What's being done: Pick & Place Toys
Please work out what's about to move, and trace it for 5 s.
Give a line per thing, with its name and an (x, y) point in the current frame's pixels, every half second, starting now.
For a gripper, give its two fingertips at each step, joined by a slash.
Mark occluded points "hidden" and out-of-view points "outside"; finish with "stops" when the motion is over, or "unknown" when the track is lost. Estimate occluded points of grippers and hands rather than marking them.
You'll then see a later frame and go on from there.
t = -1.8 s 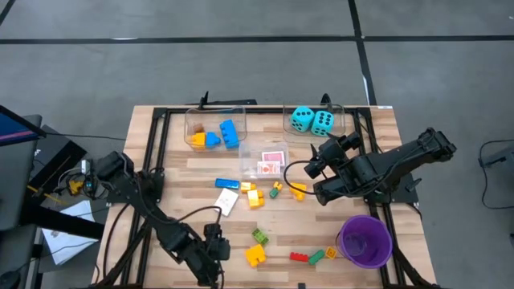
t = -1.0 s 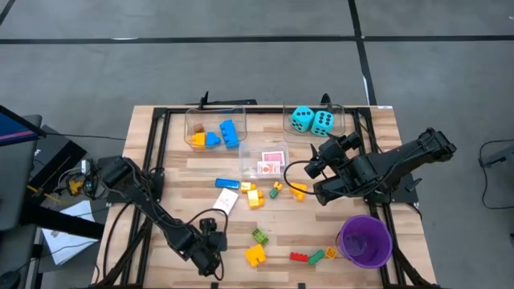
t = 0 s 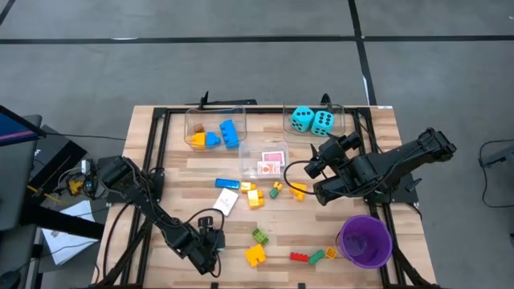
small mint cube: (220, 249) (230, 226) (232, 154) hidden hidden hidden hidden (213, 127) stops
robot's left gripper: (218, 238)/(219, 249) (229, 221)/(232, 232) (231, 140)/(238, 148) (206, 114)/(215, 119) (195, 121)/(204, 125) (195, 122)/(204, 126) (194, 121)/(204, 126) (198, 122)/(208, 127) (223, 155)/(227, 168) (218, 179)/(218, 197) (219, 175)/(218, 190)

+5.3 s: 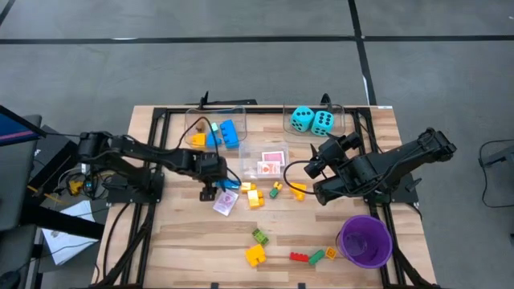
long blue brick: (227, 184) (227, 184) (227, 184) (222, 175) (212, 140) (204, 123) (203, 121) (207, 123) (211, 125) (216, 128) (218, 129)
robot's left gripper: (218, 174)/(217, 188) (220, 177)/(219, 188) (220, 180)/(220, 188) (213, 175)/(213, 181) (205, 142)/(209, 148) (194, 126)/(200, 130) (194, 128)/(199, 131) (194, 128)/(199, 132) (191, 126)/(200, 132) (197, 131)/(207, 139) (229, 191)/(223, 206)

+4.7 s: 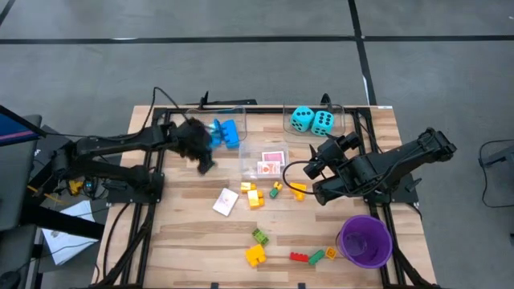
robot's left gripper: (212, 155)/(217, 165) (231, 177)/(230, 197) (219, 180)/(230, 198) (217, 189)/(230, 205) (218, 193)/(231, 209) (218, 195)/(231, 210) (204, 190)/(214, 207) (215, 188)/(224, 206) (210, 190)/(221, 207) (208, 191)/(218, 206) (213, 192)/(221, 204)

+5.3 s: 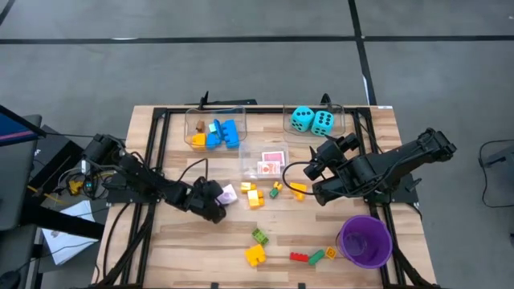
purple and white card deck: (225, 196) (244, 196) (263, 153) (266, 153) (269, 153) stops
robot's left gripper: (220, 191)/(227, 204) (242, 190)/(246, 205) (259, 145)/(265, 161) (265, 143)/(269, 158) (269, 147)/(273, 162) (269, 147)/(274, 163) (269, 146)/(274, 163) (268, 146)/(274, 164) (271, 163)/(270, 184) (265, 208)/(258, 230) (269, 225)/(265, 242)

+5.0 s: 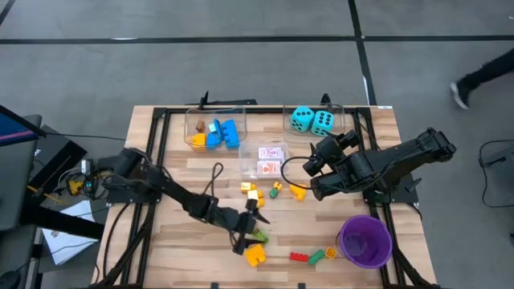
lime green brick: (260, 237) (260, 237) (260, 237) (260, 237) (262, 235) (264, 232) (265, 230) (256, 208) (241, 163) (230, 130) (228, 123)
robot's left gripper: (269, 225)/(265, 242) (263, 224)/(259, 240) (261, 227)/(256, 241) (261, 226)/(256, 241) (261, 227)/(256, 240) (259, 232)/(257, 239) (261, 225)/(260, 232) (251, 207)/(251, 215) (234, 161)/(238, 168) (221, 129)/(227, 134) (220, 126)/(225, 130)

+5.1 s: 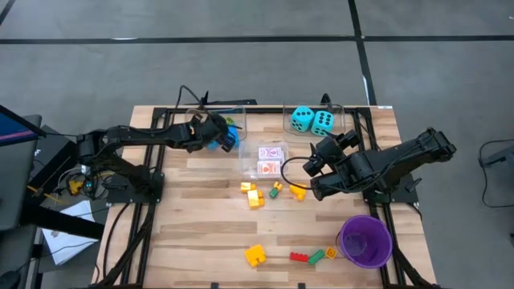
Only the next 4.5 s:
lime green brick: (228, 123) (227, 123) (231, 126) (234, 128) (236, 131) (237, 134) stops
robot's left gripper: (219, 125)/(225, 129) (219, 125)/(225, 129) (225, 129)/(230, 133) (227, 129)/(232, 134) (229, 127)/(236, 134) (228, 122)/(236, 129) (247, 176)/(247, 188) (245, 190)/(247, 197) (246, 185)/(246, 186) (247, 185)/(247, 185)

